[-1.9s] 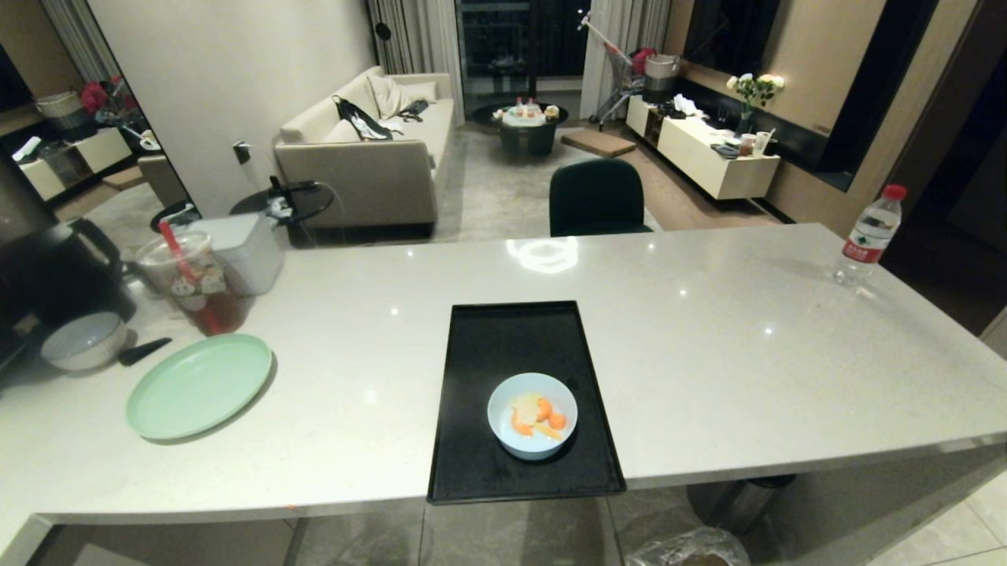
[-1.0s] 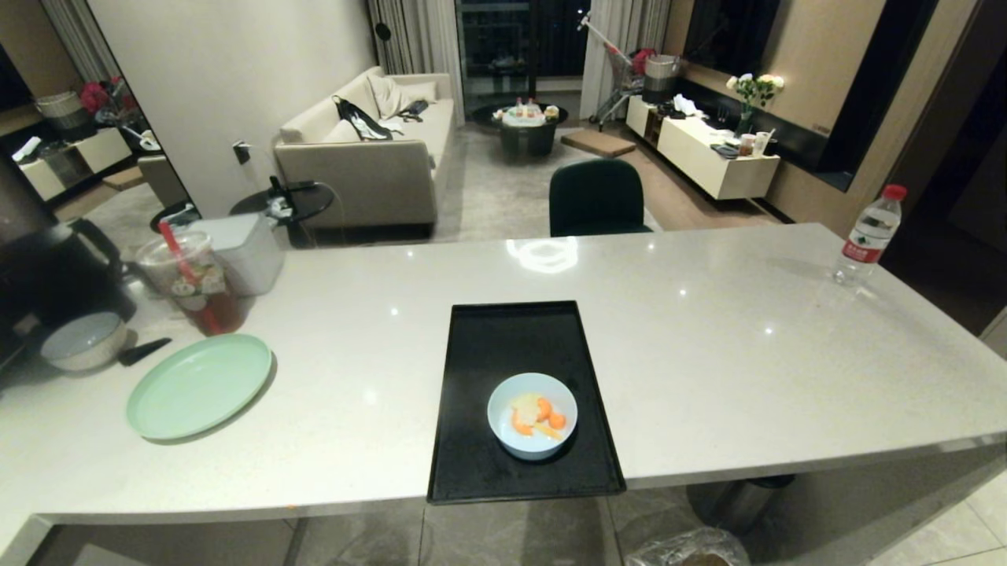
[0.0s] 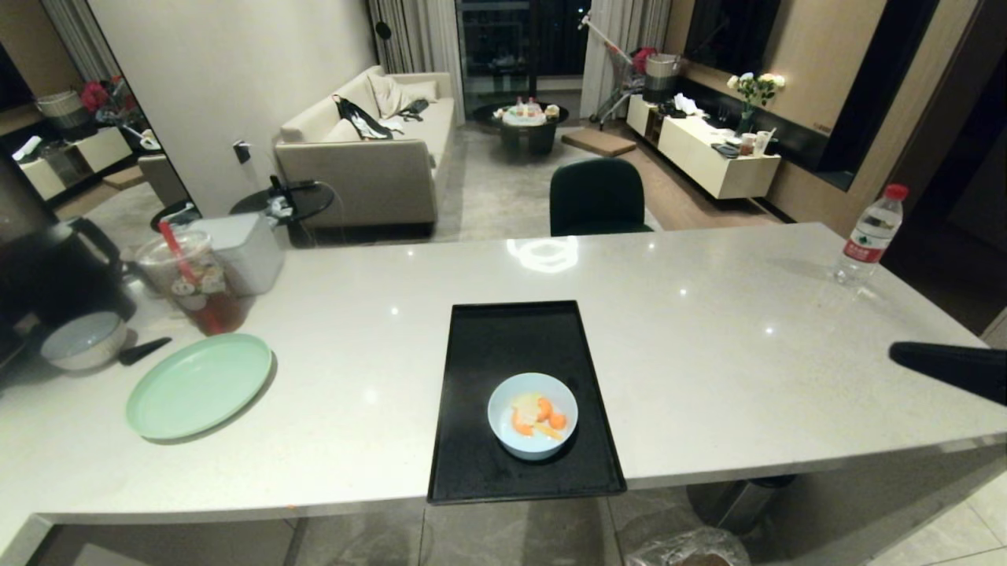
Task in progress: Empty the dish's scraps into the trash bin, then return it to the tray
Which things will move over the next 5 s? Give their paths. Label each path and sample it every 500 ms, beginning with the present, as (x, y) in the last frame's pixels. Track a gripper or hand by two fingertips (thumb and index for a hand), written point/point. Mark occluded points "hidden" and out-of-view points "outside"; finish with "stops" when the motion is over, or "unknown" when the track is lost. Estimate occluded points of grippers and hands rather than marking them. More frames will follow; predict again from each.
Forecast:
robot's right gripper: (899, 353)/(900, 352) (719, 335)/(721, 335) (627, 367)/(644, 371) (575, 354)/(624, 366) (557, 388)/(616, 400) (540, 392)/(602, 405) (526, 395)/(590, 407) (537, 406)/(586, 414) (563, 419)/(565, 419) (563, 419)/(566, 419) (571, 408)/(574, 408)

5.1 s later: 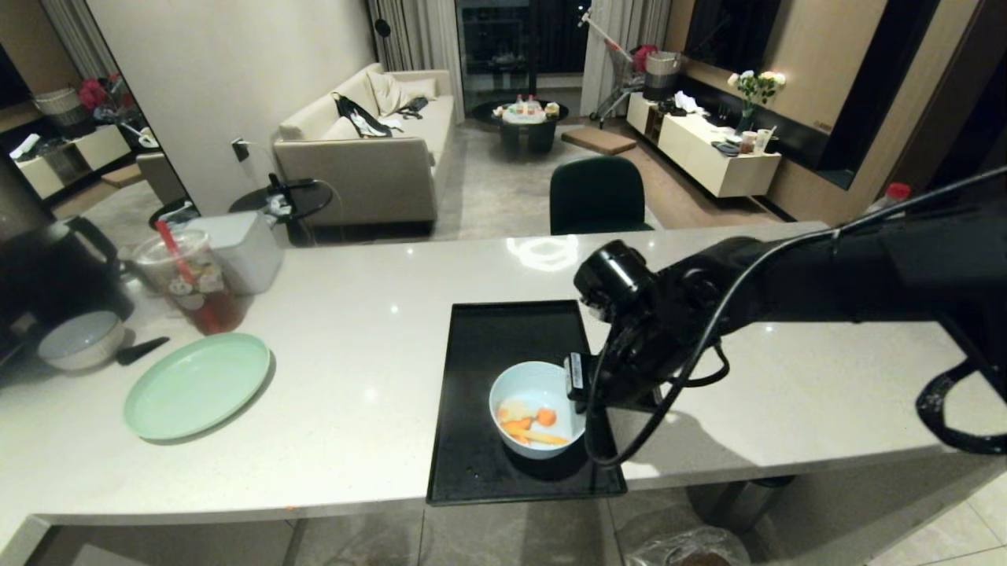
light blue bowl with food scraps: (537, 410) (590, 458) (698, 543) (781, 564) (797, 564) (797, 564) (799, 564) (798, 564) (799, 564) (798, 564) (790, 564)
robot's right gripper: (579, 407)/(582, 408) (634, 449)/(637, 450) (757, 562)/(760, 562) outside outside outside outside outside outside outside outside

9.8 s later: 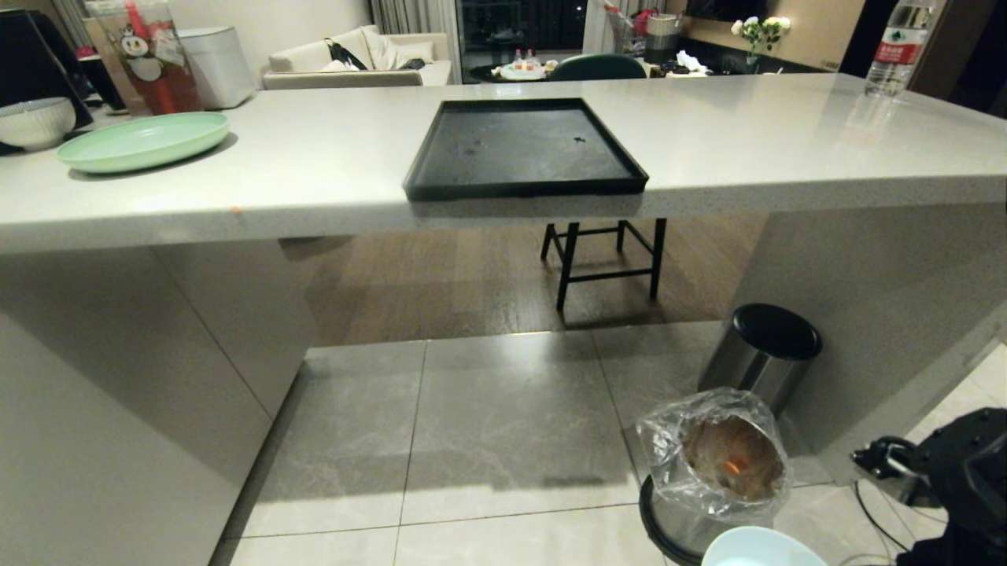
human hand: outside outside outside outside outside (993, 77)/(940, 94) (981, 76)/(921, 90) (969, 75)/(903, 87) (969, 75)/(901, 88) (973, 69)/(906, 83) (1002, 33)/(941, 46)

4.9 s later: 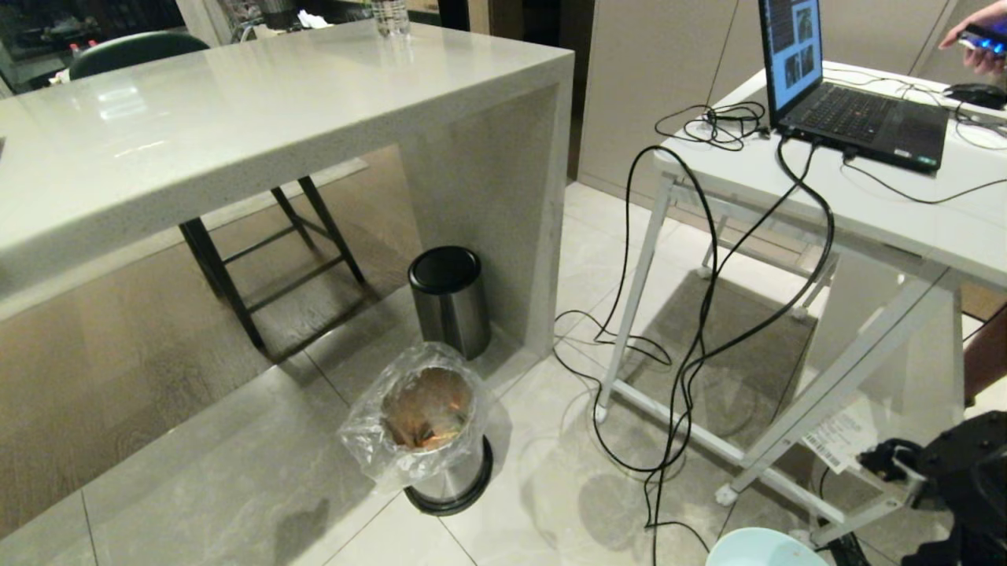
light blue bowl with food scraps: (771, 564) (771, 564) (771, 564) (771, 564) (772, 564) (773, 564) (773, 564) (771, 564) (769, 564) (774, 564) (748, 536)

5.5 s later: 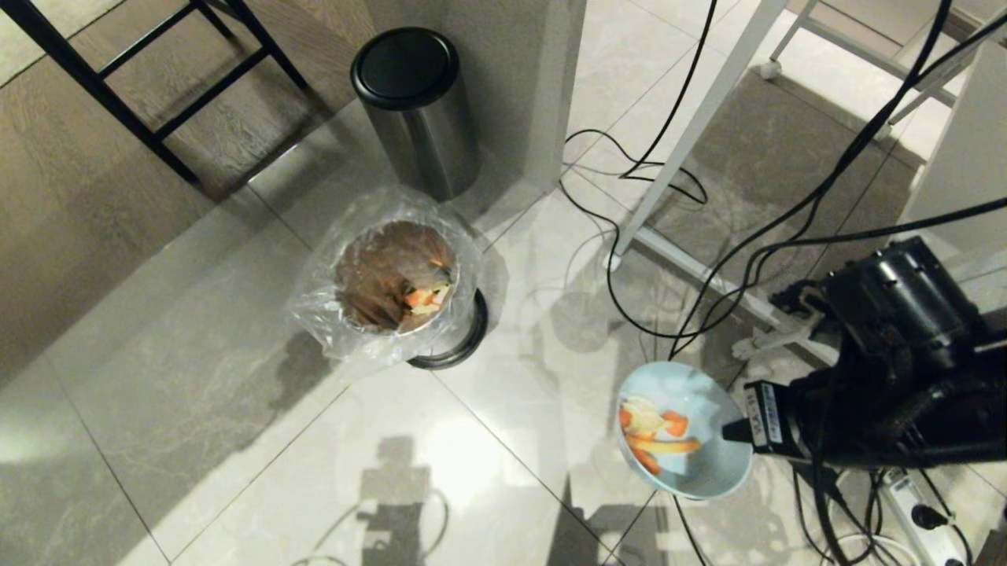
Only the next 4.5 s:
light blue bowl with food scraps: (684, 431) (606, 339) (566, 288) (568, 267) (569, 246) (556, 226) (523, 236) (510, 260) (507, 270) (503, 273)
robot's right gripper: (728, 439)/(731, 439) (646, 348)/(649, 348) (607, 296)/(610, 297) (600, 290)/(603, 290) (611, 258)/(613, 258) (599, 229)/(602, 230) (566, 243)/(568, 243) (548, 274)/(551, 274) stops

